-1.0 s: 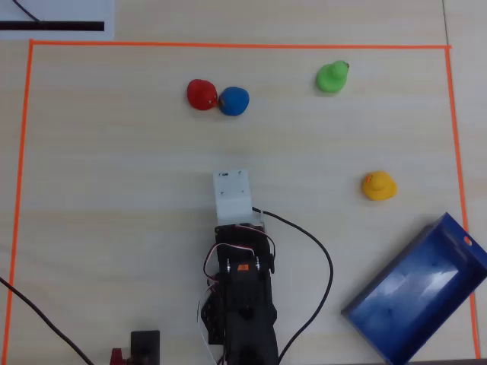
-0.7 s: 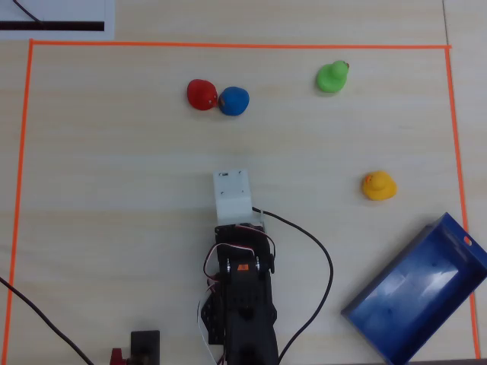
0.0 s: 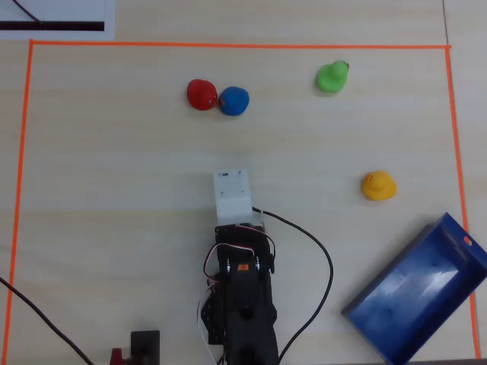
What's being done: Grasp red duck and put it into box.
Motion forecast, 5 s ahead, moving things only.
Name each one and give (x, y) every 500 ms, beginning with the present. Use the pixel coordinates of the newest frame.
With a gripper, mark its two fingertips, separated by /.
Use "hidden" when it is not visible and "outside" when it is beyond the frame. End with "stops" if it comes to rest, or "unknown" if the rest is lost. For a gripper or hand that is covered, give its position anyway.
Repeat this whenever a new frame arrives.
gripper: (238, 229)/(238, 229) (238, 229)/(238, 229) (238, 229)/(238, 229) (238, 229)/(238, 229) (237, 226)/(237, 226) (204, 149)/(188, 153) (205, 90)/(172, 93) (221, 85)/(189, 85) (227, 86)/(202, 87) (229, 102)/(204, 104) (227, 101)/(221, 102)

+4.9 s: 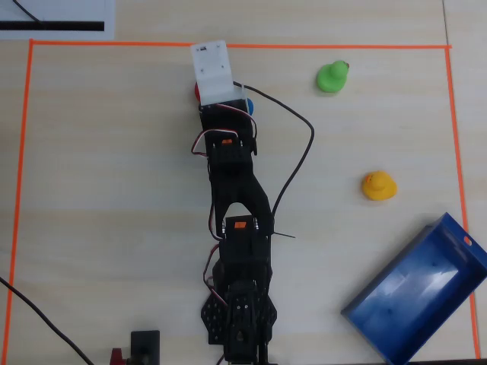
red duck: (209, 92) (217, 97) (311, 111) (399, 205) hidden hidden (422, 314) stops
blue duck: (239, 107) hidden (246, 118) stops
gripper: (227, 101)/(221, 101) (236, 100)/(230, 100) (311, 86)/(305, 83) (431, 227)/(427, 221) (444, 307)/(442, 300) (452, 312)/(445, 287) (452, 250)/(452, 249) (284, 185)/(284, 185) (238, 225)/(238, 225) (236, 228)/(236, 228) (236, 228)/(235, 228)

